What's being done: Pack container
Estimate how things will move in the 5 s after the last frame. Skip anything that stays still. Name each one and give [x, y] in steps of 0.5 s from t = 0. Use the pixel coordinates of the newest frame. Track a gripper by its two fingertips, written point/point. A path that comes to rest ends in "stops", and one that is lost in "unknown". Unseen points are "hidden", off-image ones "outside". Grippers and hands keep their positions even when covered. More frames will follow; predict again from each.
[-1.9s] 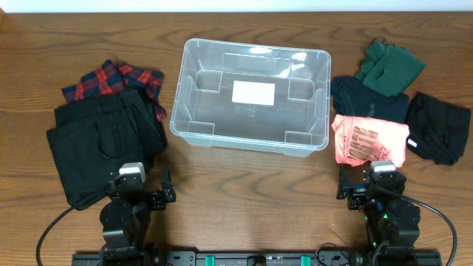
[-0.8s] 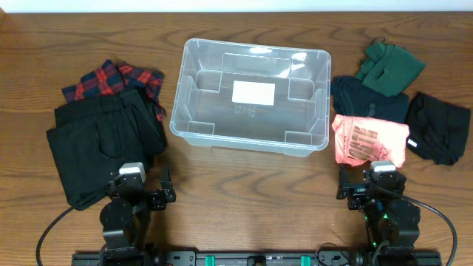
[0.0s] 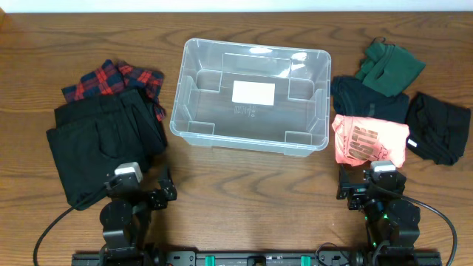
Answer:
large black folded pants: [103, 144] [103, 144] [103, 144] [103, 144] [103, 144] [104, 144] [109, 143] [98, 131] [84, 86] [191, 38] [255, 81]
robot's left gripper: [131, 170]/[166, 164] [108, 139]/[142, 122] [80, 108]/[121, 92] [20, 192]/[36, 156] [38, 185]/[54, 158] [50, 176]/[65, 155] [78, 158]/[81, 154] [81, 149]/[81, 147] [69, 75]/[70, 75] [188, 32]/[189, 32] [254, 68]/[256, 67]

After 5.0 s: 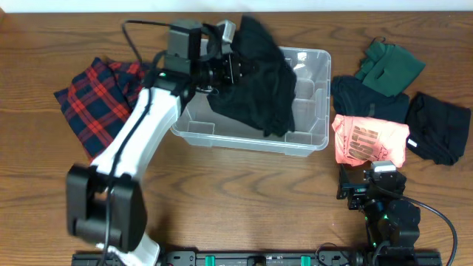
large black folded pants: [255, 81] [259, 94] [255, 96] stops
red plaid shirt: [109, 109] [109, 109] [109, 109] [109, 109] [109, 109] [110, 109] [118, 102] [125, 97] [133, 91] [139, 88] [143, 94]
robot's left gripper: [254, 68]/[256, 67] [232, 87]/[240, 85] [170, 58]/[184, 52] [69, 100]/[85, 81] [72, 145]/[83, 126] [82, 136]/[90, 120] [99, 127]/[101, 123] [94, 135]/[102, 117] [109, 112]/[119, 100] [119, 107]/[120, 106] [128, 113]/[128, 112]

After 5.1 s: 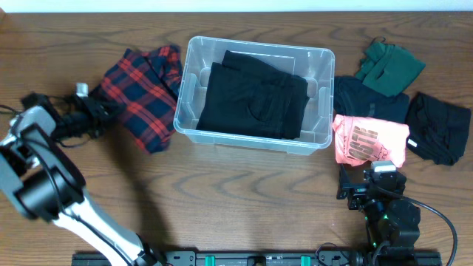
large black folded pants: [253, 98] [253, 98] [253, 98] [253, 98] [253, 98] [251, 99] [249, 100] [248, 100] [245, 104] stops
red plaid shirt: [144, 95] [129, 63] [273, 72] [294, 95] [258, 94] [250, 93] [246, 94] [246, 98] [243, 102] stops
clear plastic bin: [255, 95] [255, 95] [255, 95] [255, 95] [255, 95] [254, 95] [251, 95] [250, 96] [249, 99] stops
robot's left gripper: [123, 107]/[123, 106] [120, 67]/[121, 67] [255, 76]/[255, 78] [272, 92]/[272, 93] [221, 91]/[222, 91] [204, 92]/[220, 92] [209, 54]/[227, 59] [240, 99]/[257, 103] [232, 102]/[249, 105] [226, 117]/[243, 120] [231, 134]/[246, 139]

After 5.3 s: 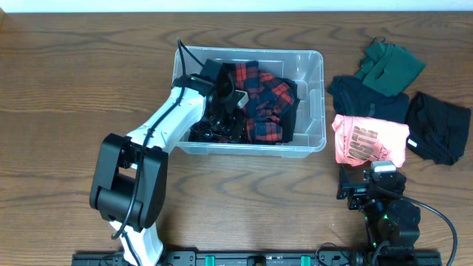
robot's left gripper: [230, 134]/[246, 139] [242, 72]/[259, 80] [234, 78]/[250, 84] [228, 68]/[248, 75] [210, 49]/[233, 54] [73, 65]/[104, 52] [51, 86]/[86, 66] stops
robot's right gripper: [341, 165]/[381, 162] [341, 165]/[381, 162] [341, 165]/[381, 162] [341, 165]/[381, 162] [341, 165]/[381, 162] [341, 164]/[382, 161] [341, 149]/[377, 147] [342, 104]/[378, 109] [376, 79]/[407, 96] [463, 117]/outside [462, 134]/outside

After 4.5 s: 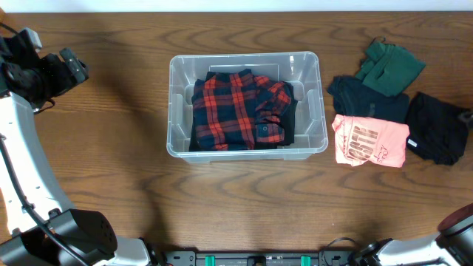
small black folded garment: [438, 129] [438, 129] [438, 129] [435, 128] [428, 125] [406, 103] [371, 58] [329, 41] [279, 64] [228, 88] [219, 92]
green folded garment: [389, 68] [389, 68] [389, 68] [389, 68] [388, 67] [386, 64] [384, 62] stops
navy folded garment: [367, 101] [367, 101] [367, 101] [367, 101] [364, 97] [358, 93] [356, 91] stops
pink printed shirt: [370, 140] [370, 140] [370, 140] [370, 140] [365, 140] [358, 141] stops
robot's right gripper: [463, 117]/outside [462, 134]/outside [450, 136]/[468, 159] [443, 126]/[448, 144] [436, 133]/[438, 144] [422, 125]/[423, 126] [430, 61]/[431, 61] [288, 37]/[289, 36] [204, 84]/[205, 84] [232, 100]/[234, 100] [246, 77]/[262, 80]

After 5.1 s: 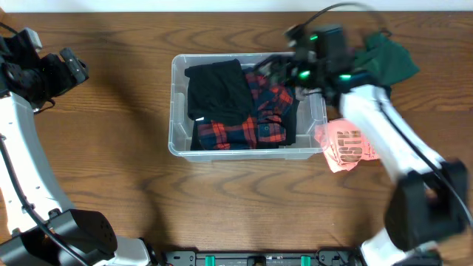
green folded garment: [383, 61] [383, 61] [381, 60] [380, 60] [378, 47] [376, 31] [358, 22] [262, 58] [265, 54] [255, 55] [249, 52]
robot's right gripper: [259, 64]/[276, 66] [399, 39]/[421, 56] [401, 71]/[411, 94] [392, 61]/[396, 84] [384, 73]/[385, 76] [389, 57]/[390, 58] [366, 18]/[366, 18] [277, 54]/[277, 54] [273, 50]/[273, 51] [258, 52]/[259, 52] [252, 49]/[253, 48]

